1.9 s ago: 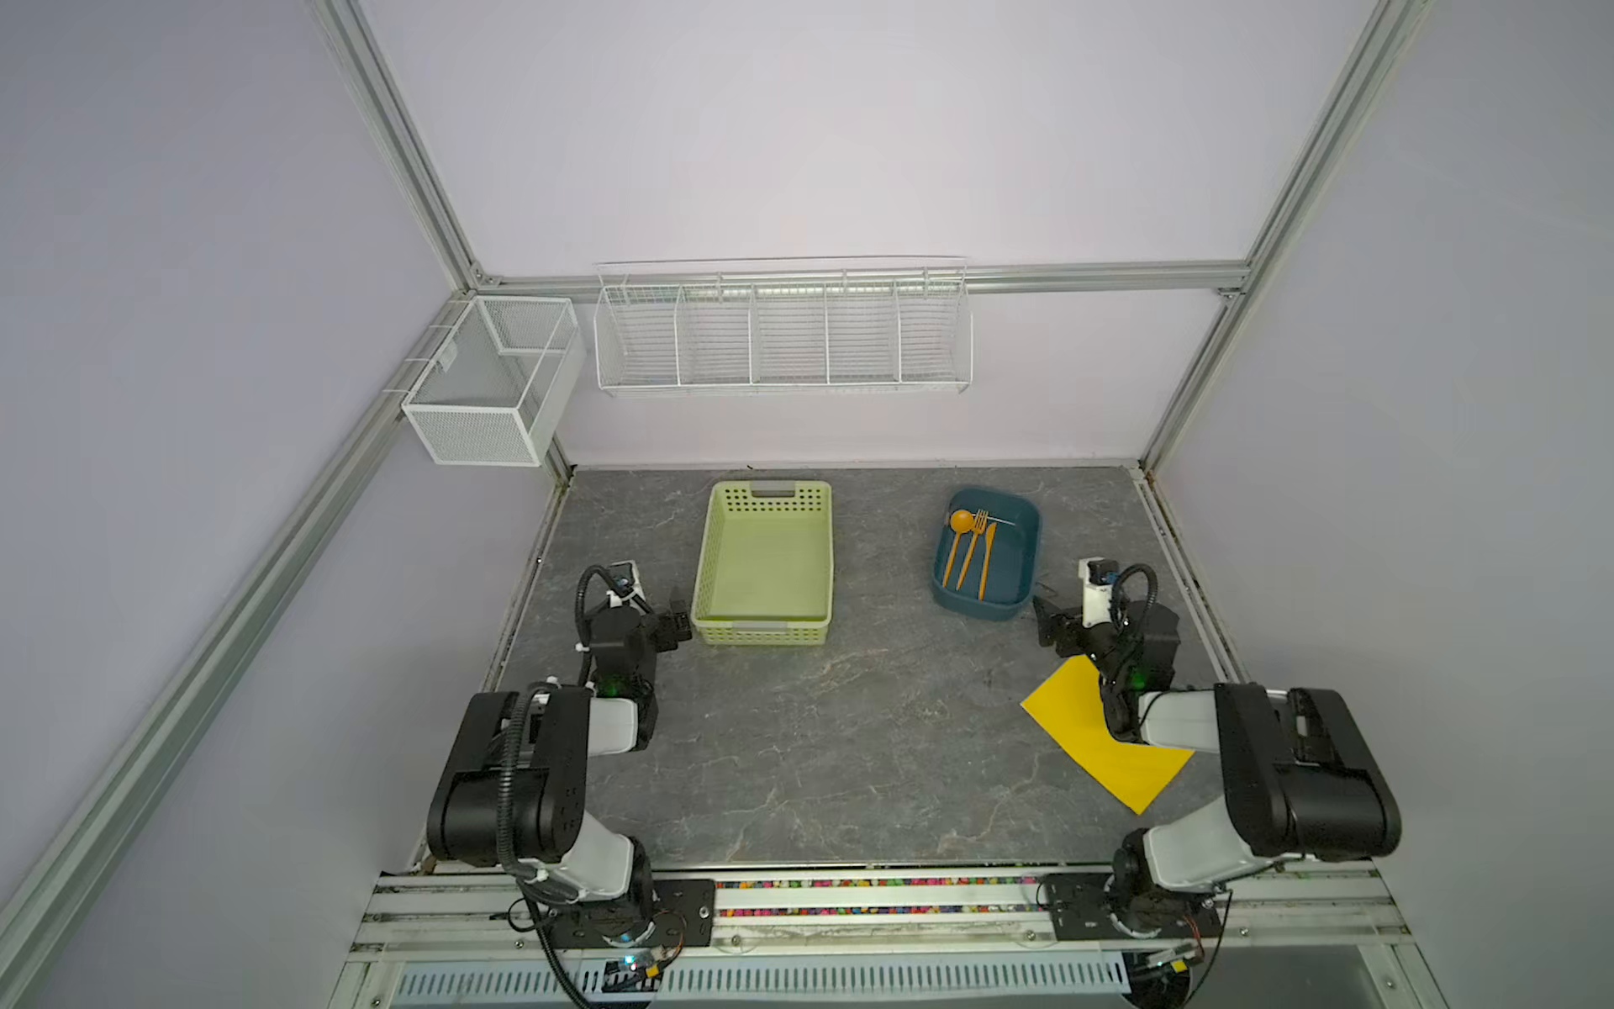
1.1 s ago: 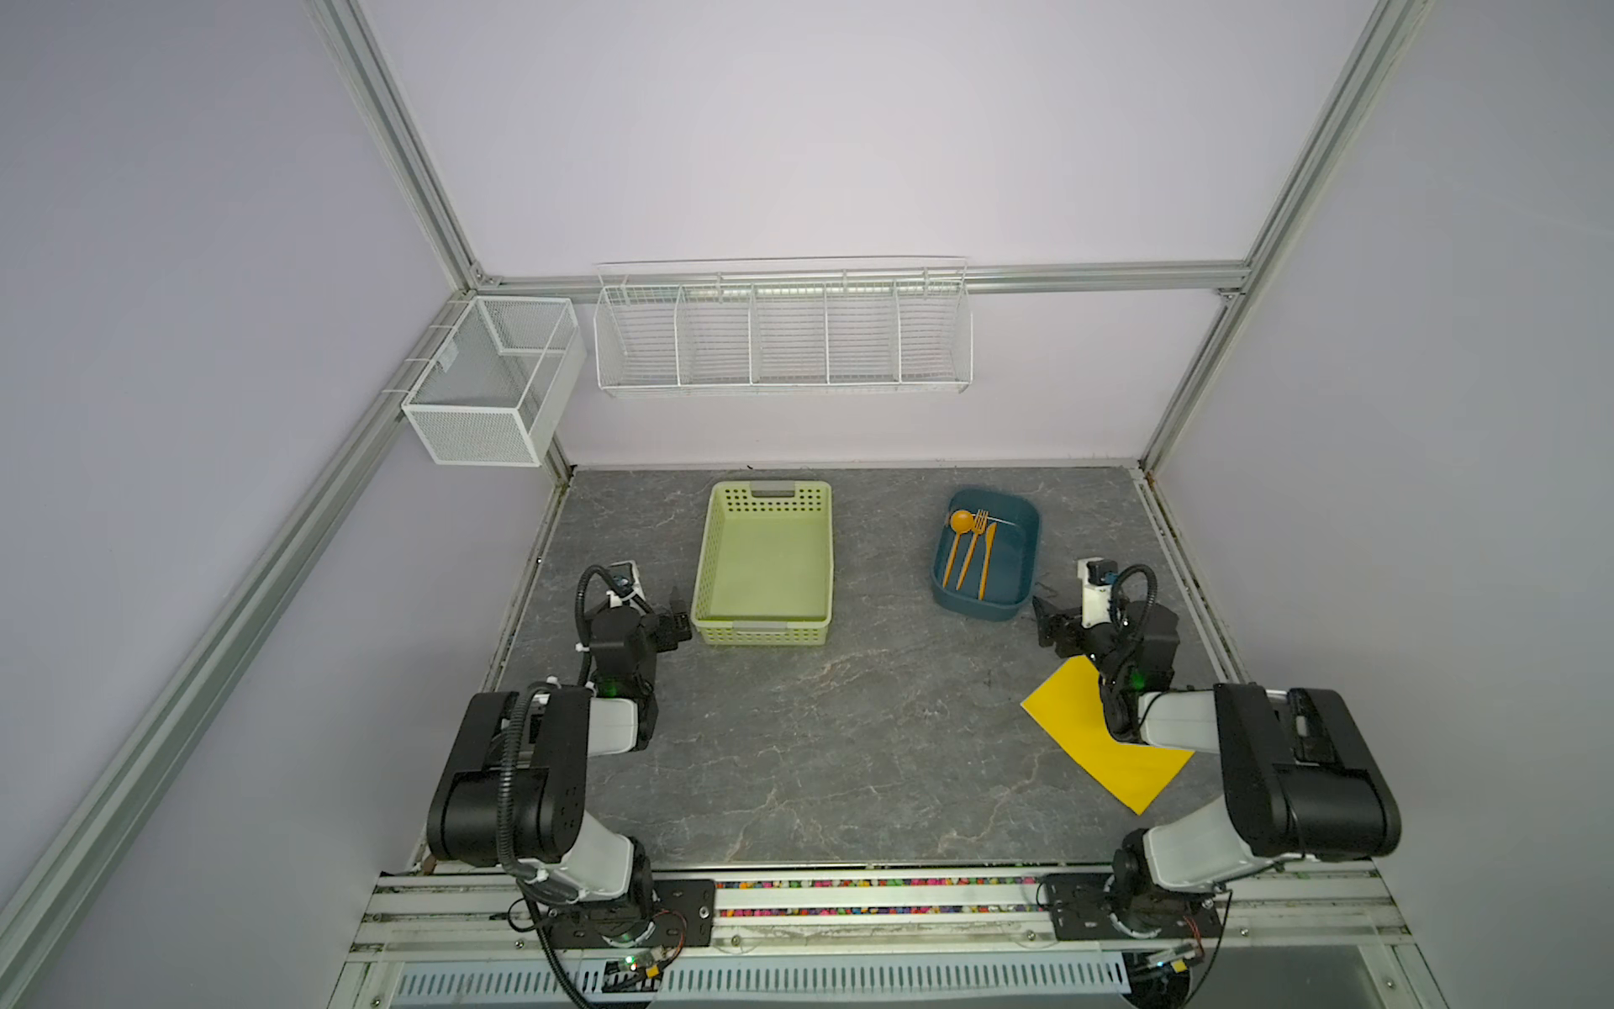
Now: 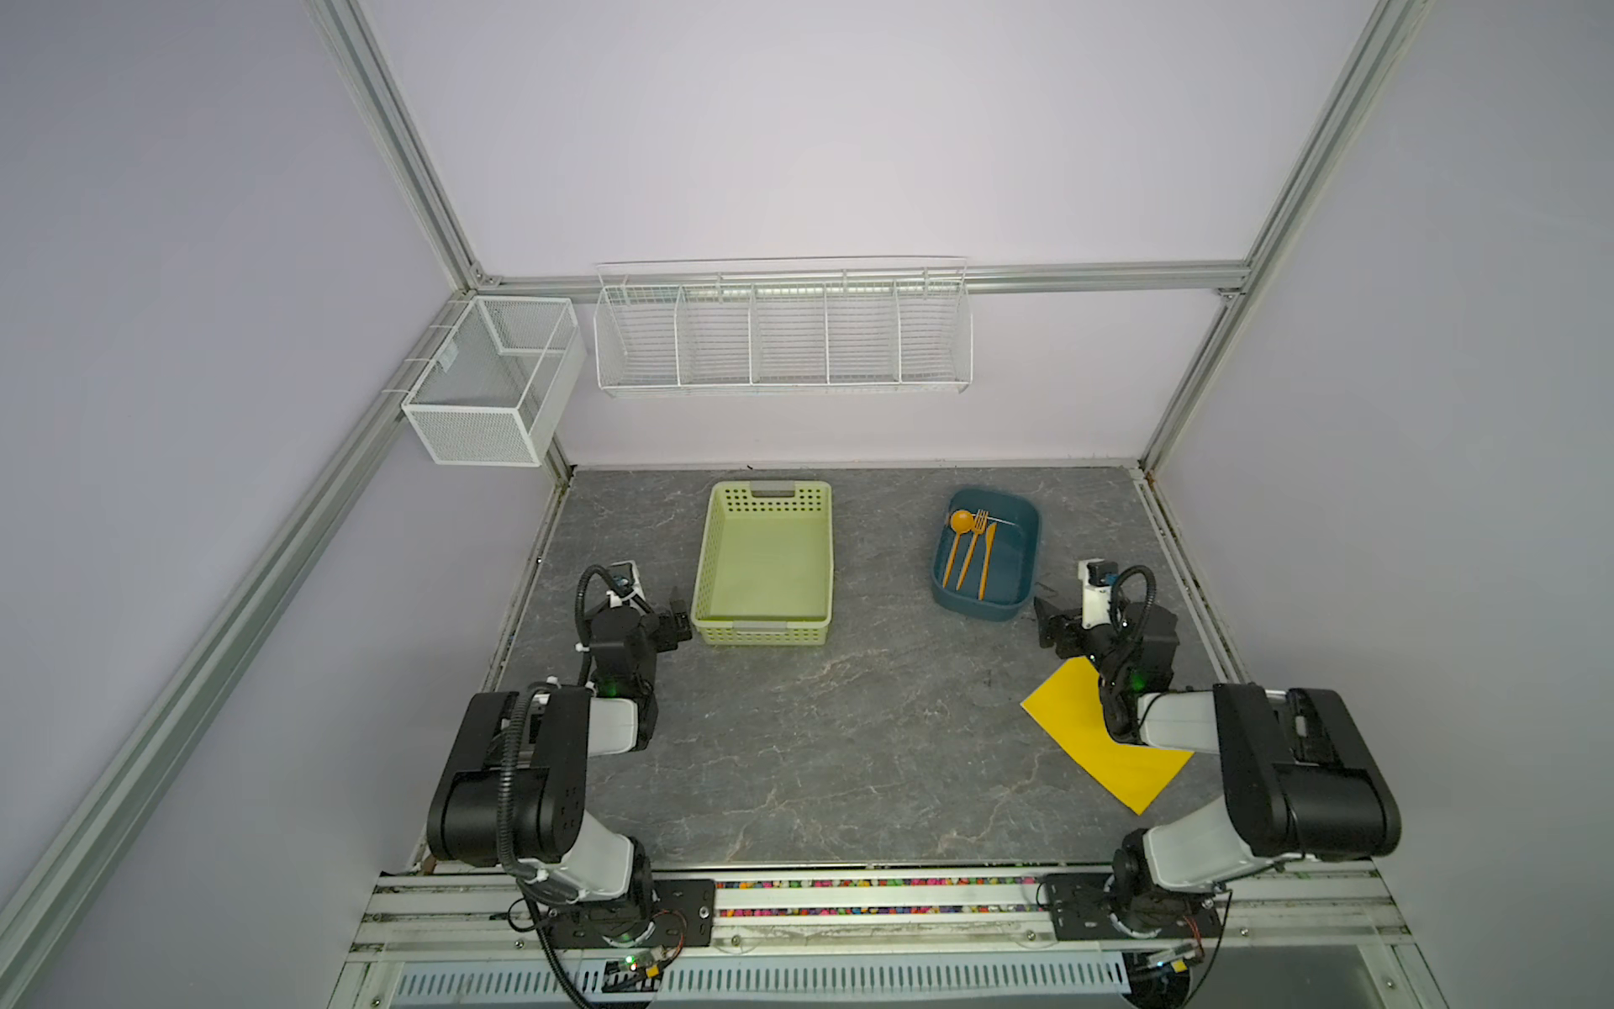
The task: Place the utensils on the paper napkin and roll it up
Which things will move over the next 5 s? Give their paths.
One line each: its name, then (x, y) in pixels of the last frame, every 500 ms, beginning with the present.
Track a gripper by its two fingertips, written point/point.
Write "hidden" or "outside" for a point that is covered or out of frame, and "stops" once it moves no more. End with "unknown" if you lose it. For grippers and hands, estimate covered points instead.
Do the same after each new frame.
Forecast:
yellow paper napkin: (1115, 719) (1115, 719) (1115, 719) (1113, 720) (1112, 721) (1060, 729) (997, 732) (944, 730) (923, 729) stops
left gripper: (689, 613)/(689, 633) (658, 563)/(676, 605) (673, 557)/(686, 598) (680, 575)/(690, 610) (686, 593)/(694, 623) stops
right gripper: (1037, 600)/(1039, 638) (1042, 583)/(1044, 623) (1037, 636)/(1034, 671) (1026, 656)/(1018, 687) (1016, 676)/(1001, 704) (958, 687)/(943, 716) (891, 685)/(876, 717) (836, 686)/(823, 721) (817, 694)/(804, 729) (812, 704)/(799, 739) (820, 651)/(812, 686)

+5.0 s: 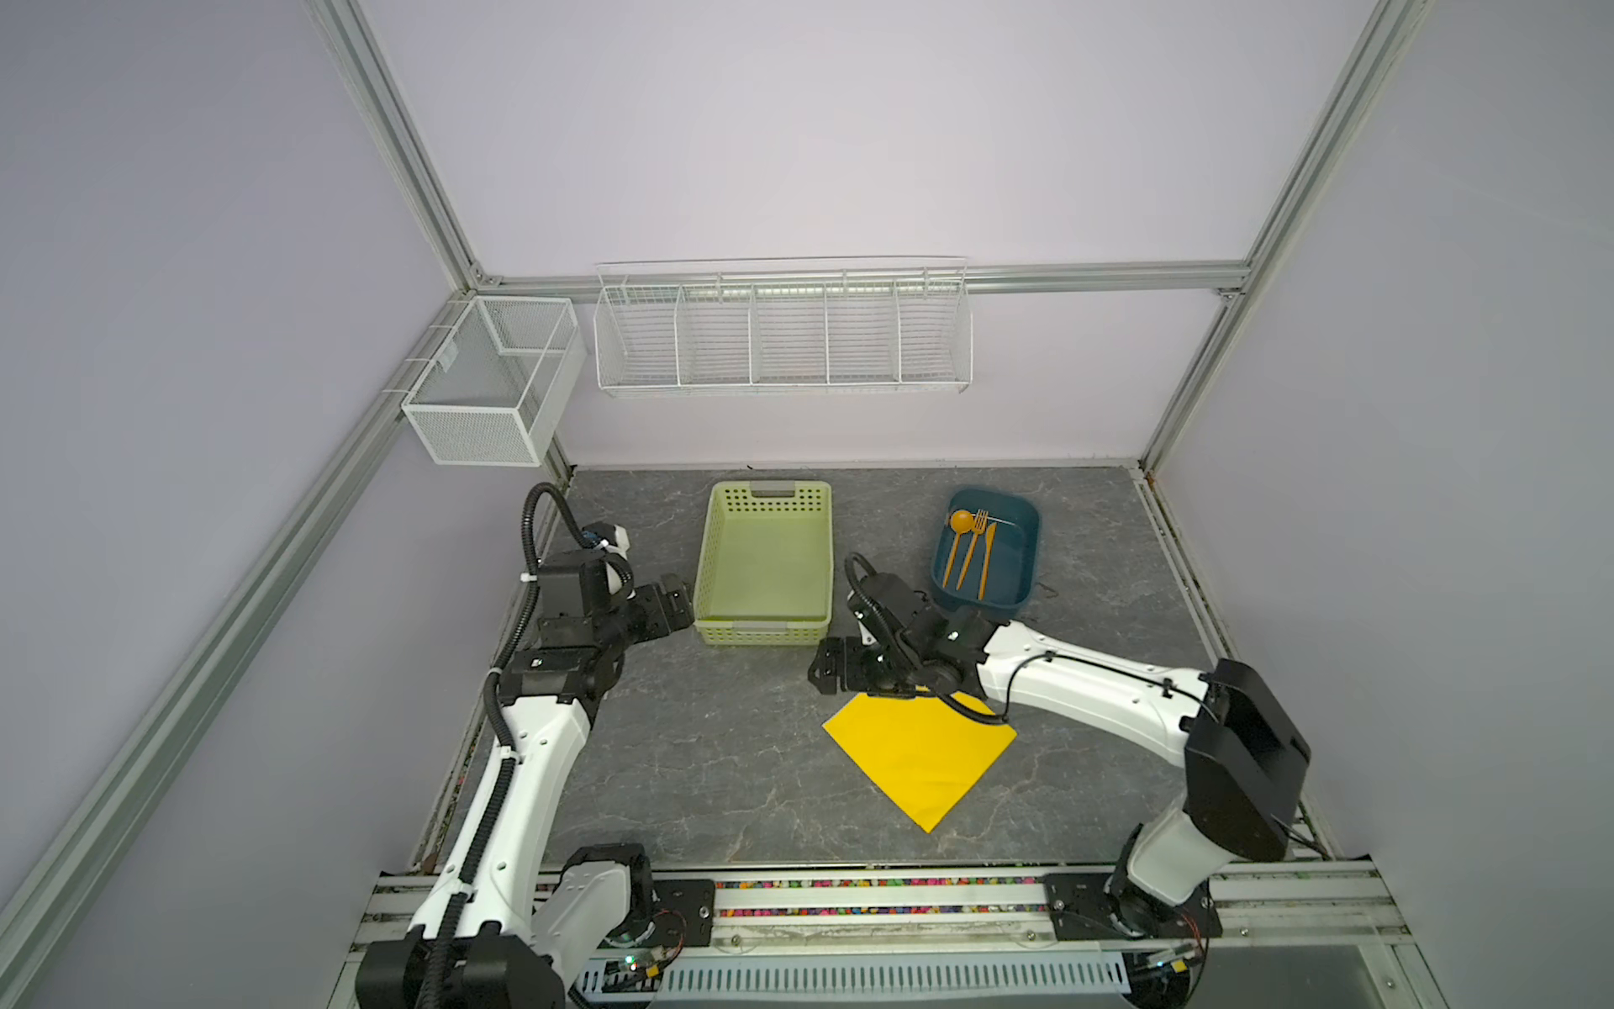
right gripper: (820, 651)/(812, 686) (915, 560)/(910, 593) (962, 560)/(963, 582) (1004, 585)/(1014, 600) (1029, 583)/(1042, 598) (997, 563)/(1012, 574) (966, 543)/(983, 549) (951, 539)/(971, 541) stops

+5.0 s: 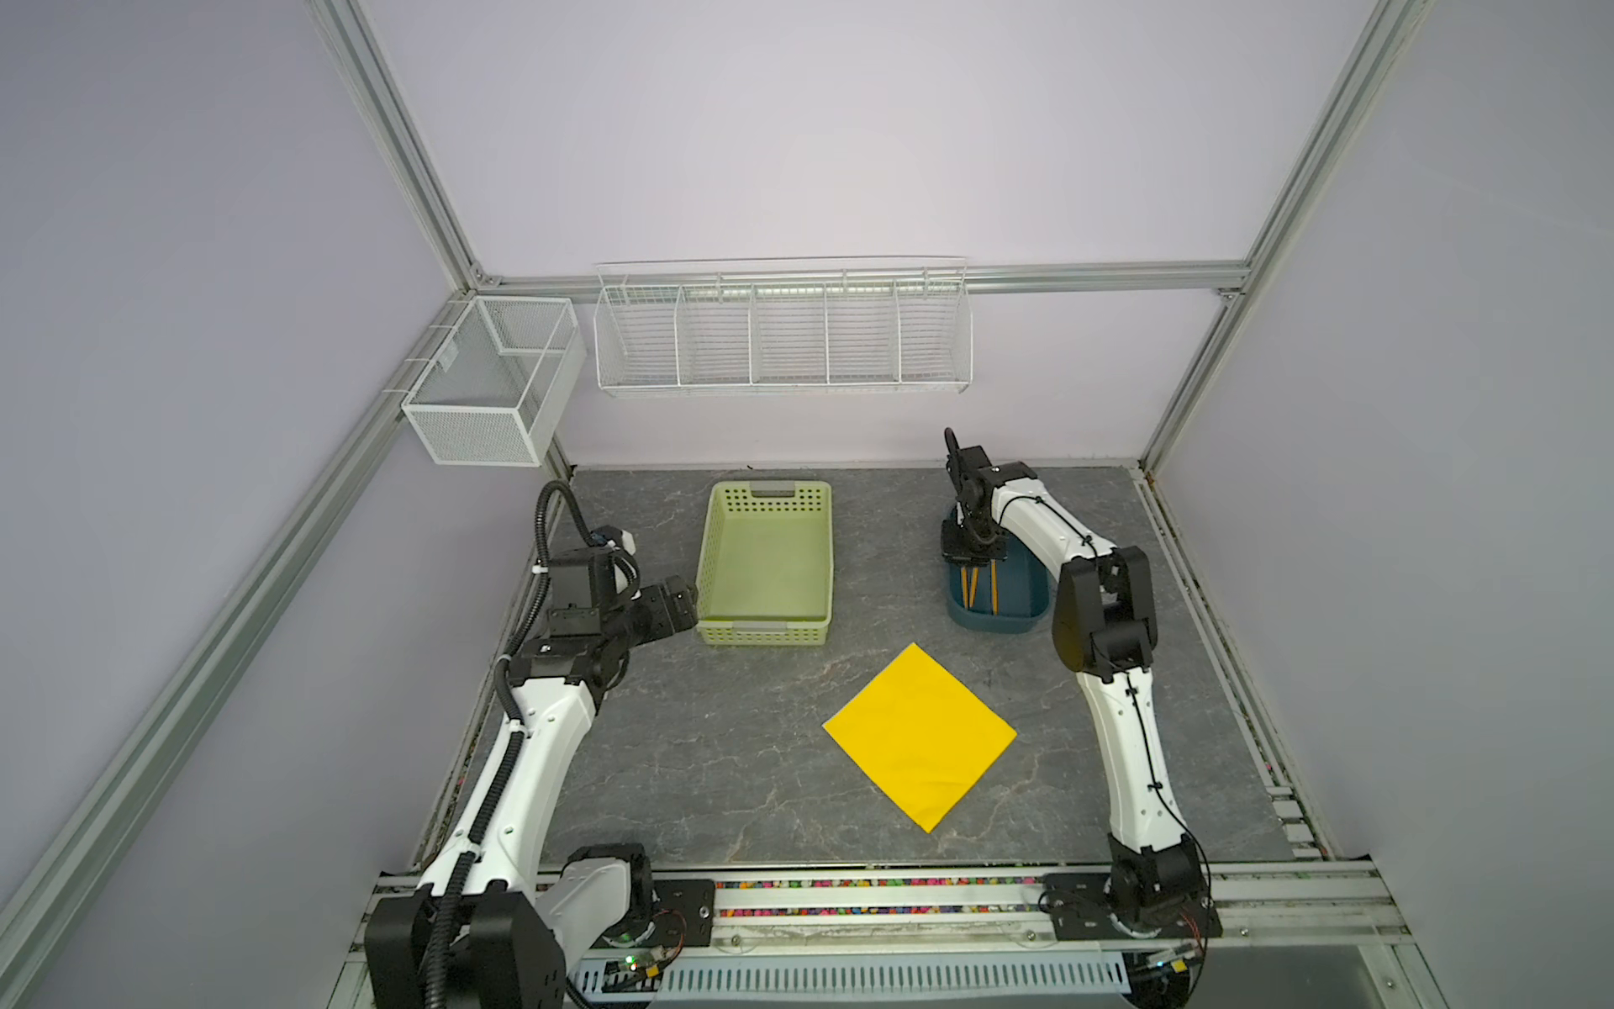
orange spoon: (963, 563) (971, 555) (984, 570) (963, 653) (922, 693) (905, 712) stops
right gripper: (958, 547)/(966, 547) (963, 532)/(973, 532) (976, 547)/(986, 547) (953, 633)/(963, 633) (914, 682)/(924, 682) (898, 705)/(908, 705) stops

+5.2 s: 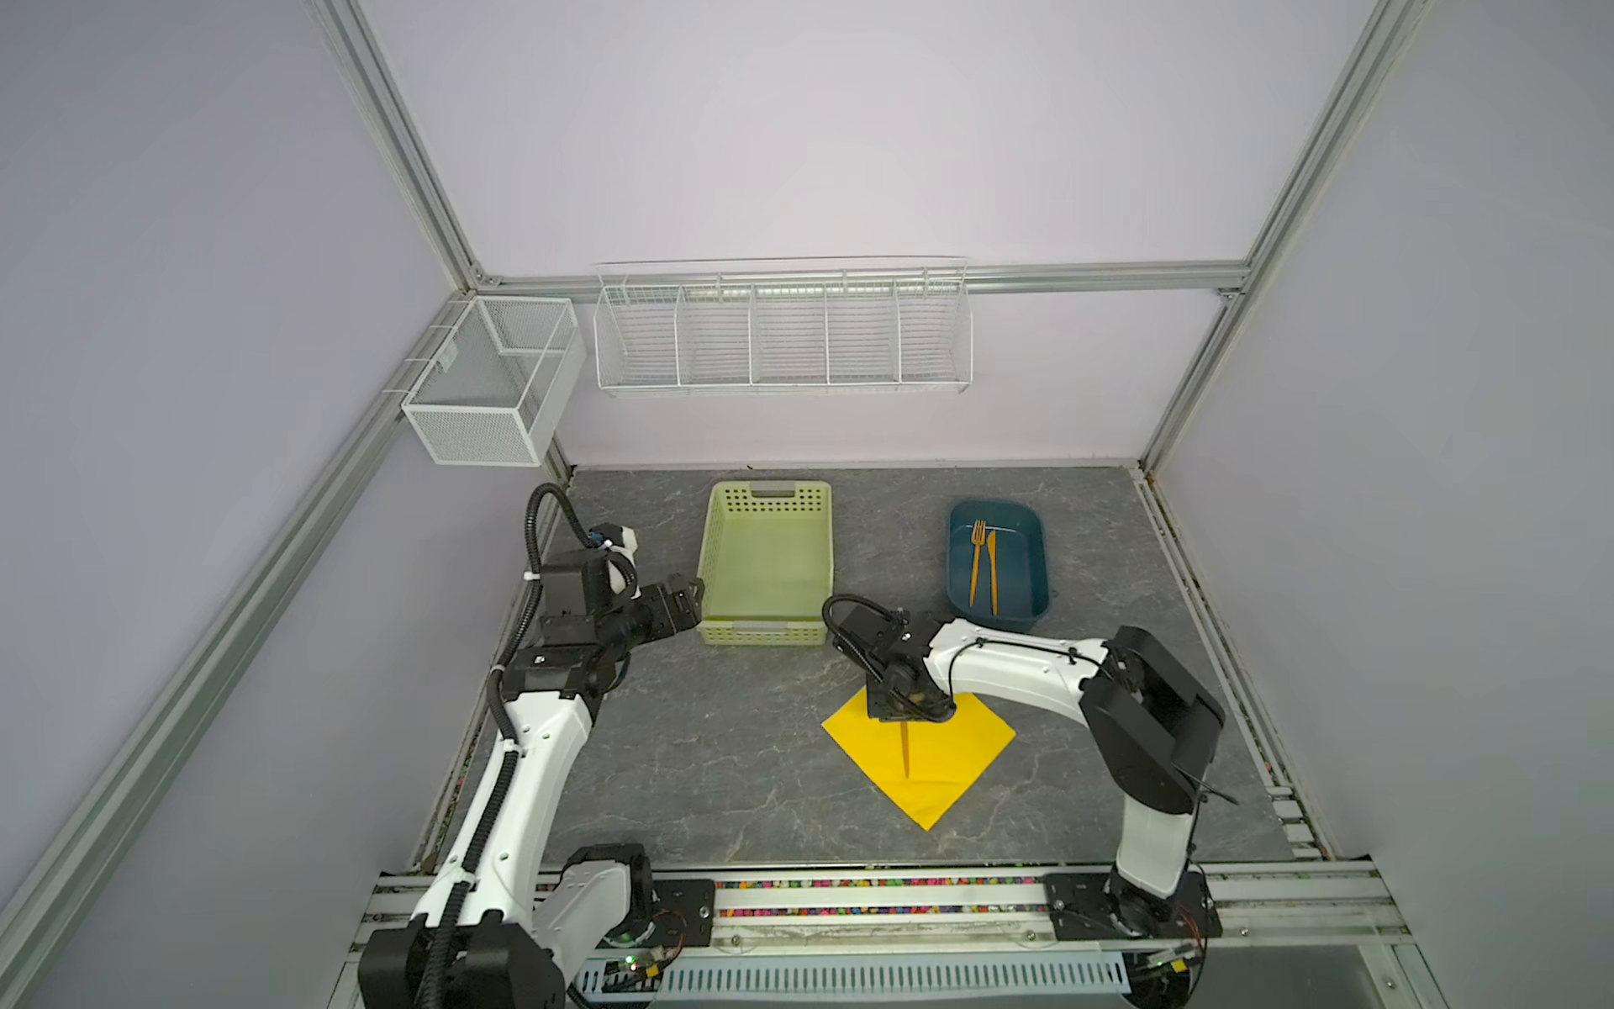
orange fork: (976, 563) (976, 563) (976, 563) (976, 563) (976, 563) (976, 563) (976, 563) (976, 563) (981, 558) (994, 549) (993, 590)
right gripper: (890, 709)/(913, 709) (885, 681)/(908, 681) (918, 636)/(939, 636) (950, 591)/(971, 591) (975, 554)/(995, 554) (973, 549)/(992, 549) (971, 545)/(988, 545) (974, 545)/(986, 545) (979, 540)/(987, 540) (991, 526)/(999, 526) (985, 563)/(995, 563)

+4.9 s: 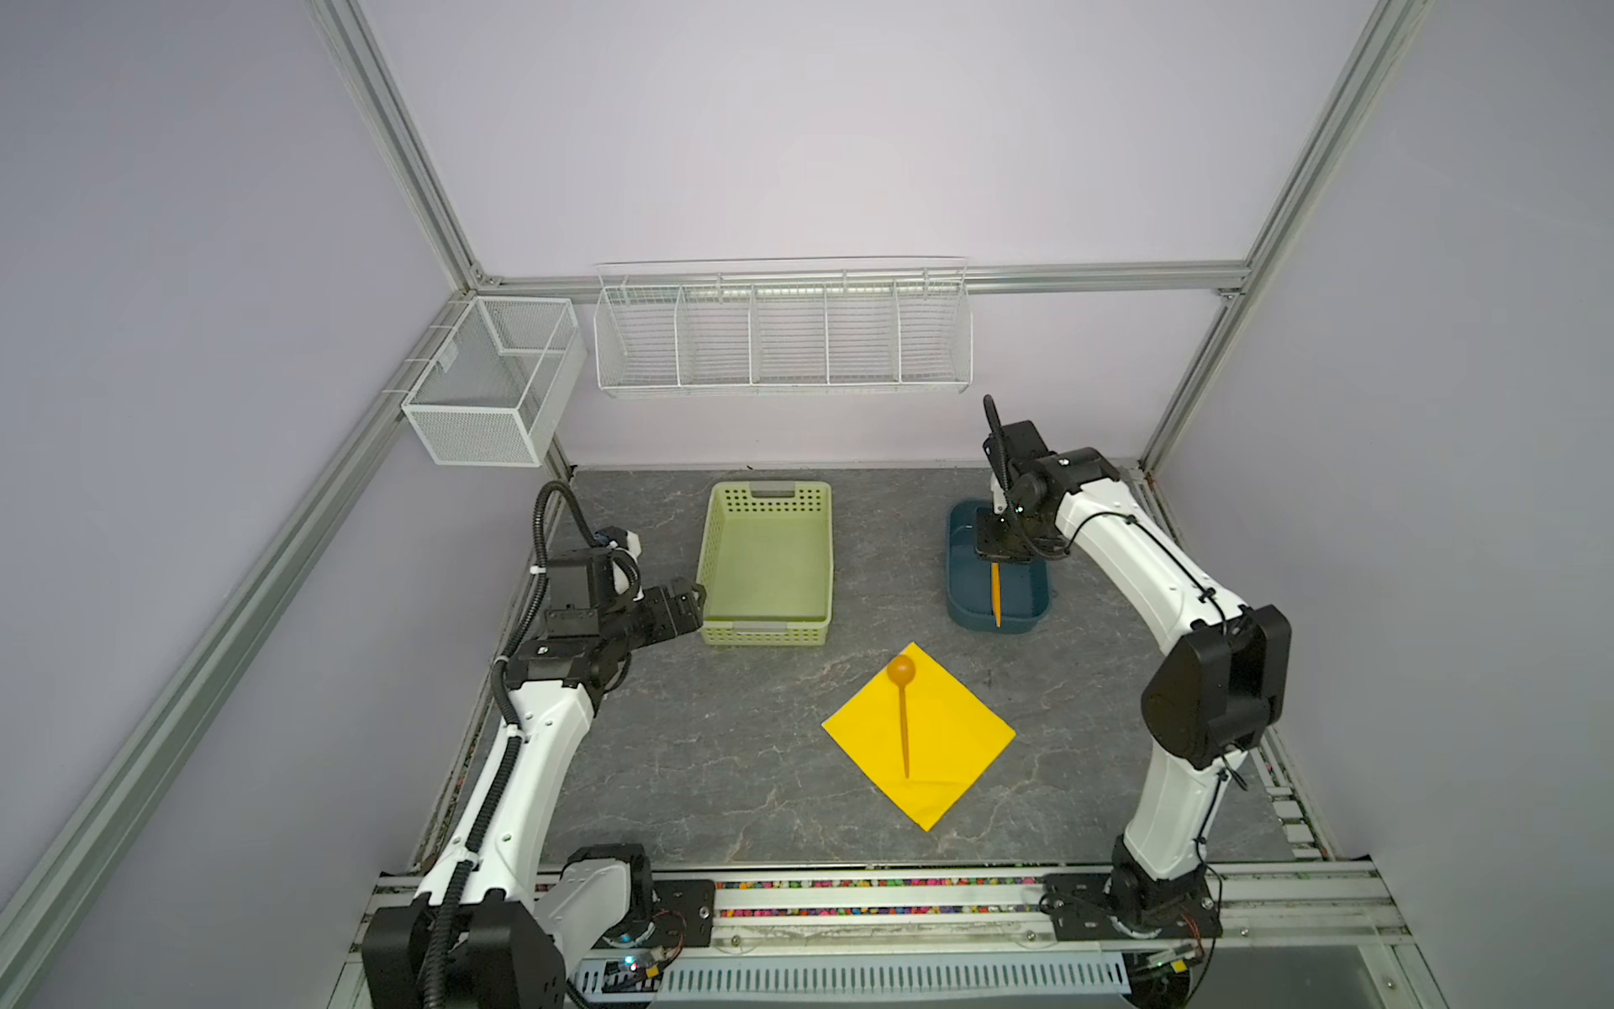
orange fork: (996, 578) (977, 640) (951, 685) (933, 697) (931, 701) (929, 704) stops
right gripper: (989, 552)/(999, 552) (969, 608)/(980, 608) (941, 661)/(951, 661) (925, 677)/(935, 677) (923, 684)/(933, 684) (922, 686)/(932, 686) stops

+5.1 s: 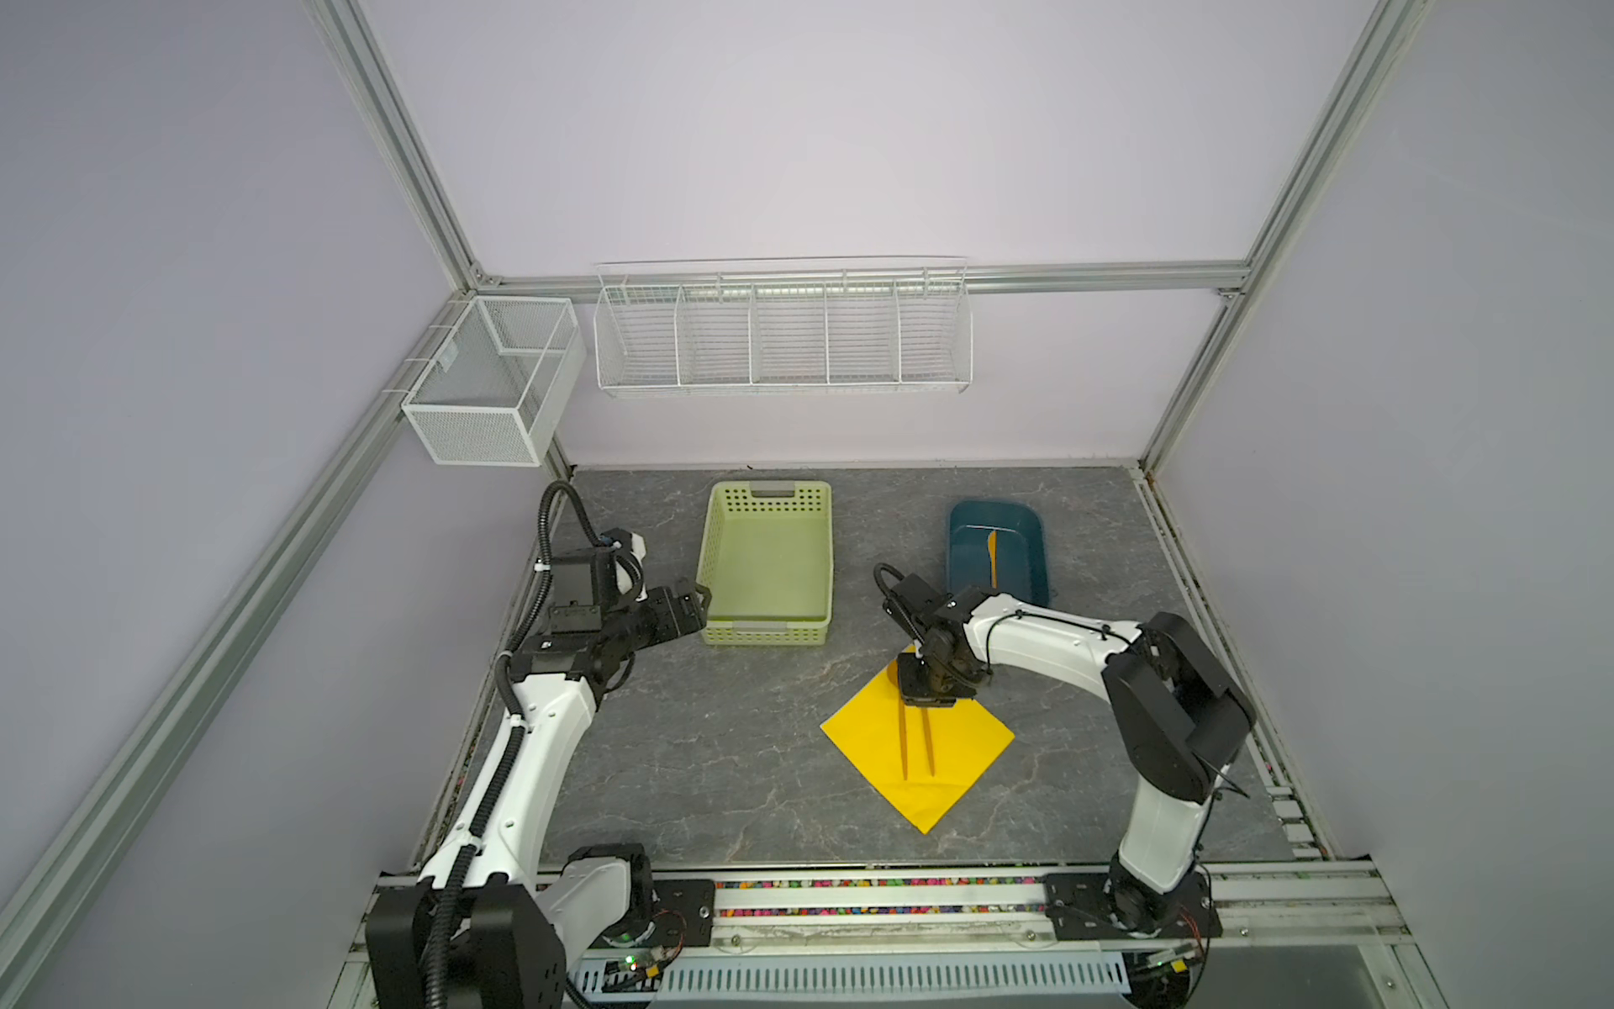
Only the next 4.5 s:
right gripper: (918, 699)/(928, 699) (917, 701)/(927, 701) (915, 701)/(925, 701) (915, 701)/(927, 701) (914, 699)/(932, 699) (928, 677)/(948, 677) (960, 634)/(980, 636) (994, 591)/(1014, 594) (995, 571)/(1015, 573) (992, 555)/(1012, 557)

